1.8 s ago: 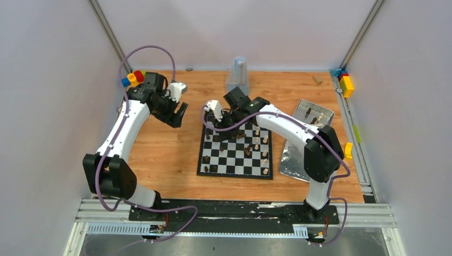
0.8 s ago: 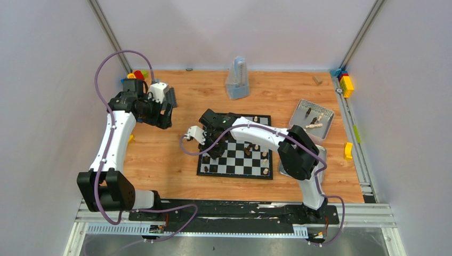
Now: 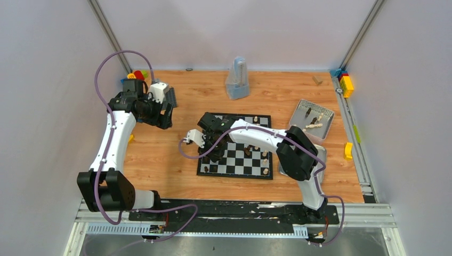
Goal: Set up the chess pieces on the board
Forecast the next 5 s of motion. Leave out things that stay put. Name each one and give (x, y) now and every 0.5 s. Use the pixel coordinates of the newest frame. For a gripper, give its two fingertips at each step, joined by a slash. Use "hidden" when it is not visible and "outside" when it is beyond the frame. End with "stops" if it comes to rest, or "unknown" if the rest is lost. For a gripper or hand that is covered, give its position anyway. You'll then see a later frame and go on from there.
dark chess pawn: hidden hidden (223, 147) (223, 147) (223, 147) (217, 148) (215, 151) stops
robot's right gripper: (214, 161)/(214, 158) (216, 155)/(218, 149) (219, 146)/(222, 140) (220, 149)/(222, 144) (219, 149)/(220, 147) (214, 150)/(215, 148) (215, 151)/(215, 150) (214, 153)/(215, 150) (214, 147)/(217, 139) (238, 130)/(242, 125) (239, 134)/(243, 129)

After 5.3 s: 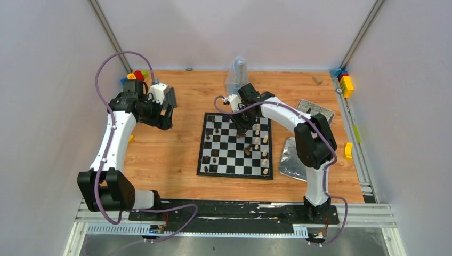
dark chess pawn: (240, 134) (240, 134) (240, 134) (239, 135) (236, 136) (234, 137) (231, 138) (227, 139) (220, 143) (216, 144) (216, 145)
tall dark chess piece: (242, 135) (242, 135) (242, 135) (240, 136) (238, 138) (235, 139) stops
robot's right gripper: (239, 133)/(242, 130) (238, 130)/(239, 129) (236, 130)/(239, 128) (238, 132)/(240, 130) (239, 132)/(239, 131) (231, 138)/(232, 137) (225, 140)/(226, 139) (226, 142)/(226, 140) (217, 143)/(218, 142) stops

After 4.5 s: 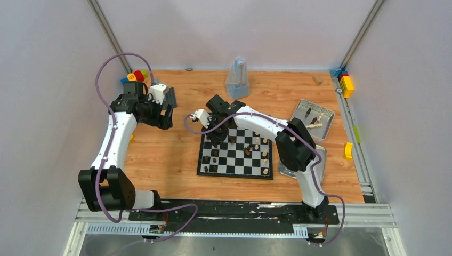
tall dark chess piece: (232, 139) (232, 139) (232, 139) (232, 139) (232, 139) (232, 139) (232, 139) (228, 135) (219, 129) (216, 129) (215, 129)
robot's left gripper: (155, 119)/(171, 125) (155, 119)/(172, 125) (155, 119)/(172, 125) (155, 119)/(172, 125) (155, 119)/(172, 125) (155, 119)/(172, 125) (155, 119)/(172, 125) (172, 116)/(184, 123) (201, 118)/(206, 124) (211, 124)/(214, 128) (214, 126)/(215, 128)
robot's right gripper: (214, 145)/(215, 143) (214, 145)/(215, 143) (213, 147)/(216, 140) (226, 141)/(231, 133) (231, 143)/(236, 135) (231, 142)/(234, 138) (232, 142)/(234, 140) (228, 138)/(230, 136) (220, 132)/(221, 129) stops

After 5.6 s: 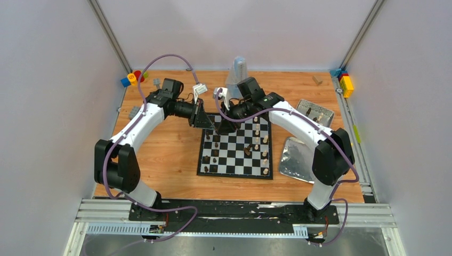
tall dark chess piece: (215, 129) (214, 132) (204, 139) (203, 146) (206, 150) stops
robot's left gripper: (215, 128)/(215, 128) (213, 130)/(213, 130) (201, 139)/(201, 139) (204, 145)/(204, 146) (209, 150)/(209, 151) (208, 149)/(208, 149) (207, 149)/(208, 150) (207, 148)/(208, 150) (205, 144)/(209, 151) (205, 141)/(209, 150) (204, 140)/(209, 149)
robot's right gripper: (218, 132)/(218, 130) (221, 134)/(223, 125) (238, 133)/(242, 124) (242, 137)/(246, 128) (242, 138)/(246, 129) (242, 139)/(247, 129) (243, 138)/(247, 129) (244, 139)/(249, 130) (249, 143)/(252, 137) (249, 142)/(251, 139) (249, 144)/(251, 141)

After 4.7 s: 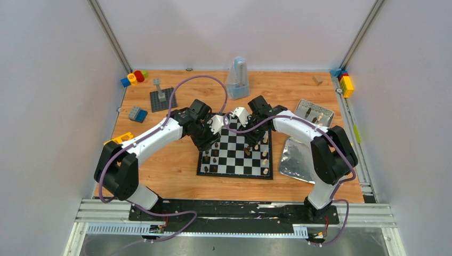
dark chess pawn: (250, 146) (250, 146) hidden hidden (218, 124) stops
robot's left gripper: (204, 141)/(209, 150) (203, 138)/(208, 147) (192, 129)/(200, 139) (171, 117)/(184, 126) (167, 116)/(181, 125) stops
robot's right gripper: (249, 144)/(251, 140) (250, 144)/(251, 142) (241, 129)/(241, 127) (224, 121)/(225, 120) (218, 124)/(219, 122) (218, 126)/(219, 124) (218, 124)/(219, 123) (217, 126)/(219, 122) (219, 125)/(223, 118) (245, 140)/(249, 133) (248, 150)/(251, 144)

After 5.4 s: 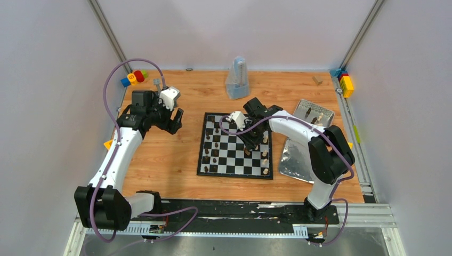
robot's right gripper: (248, 149)/(250, 145) (247, 145)/(247, 144) (239, 129)/(239, 128) (244, 120)/(248, 116) (246, 121)/(250, 118) (247, 121)/(251, 118) (248, 121)/(252, 119) (249, 121)/(251, 120) (247, 124)/(248, 123) (242, 132)/(244, 129) (240, 134)/(246, 128)

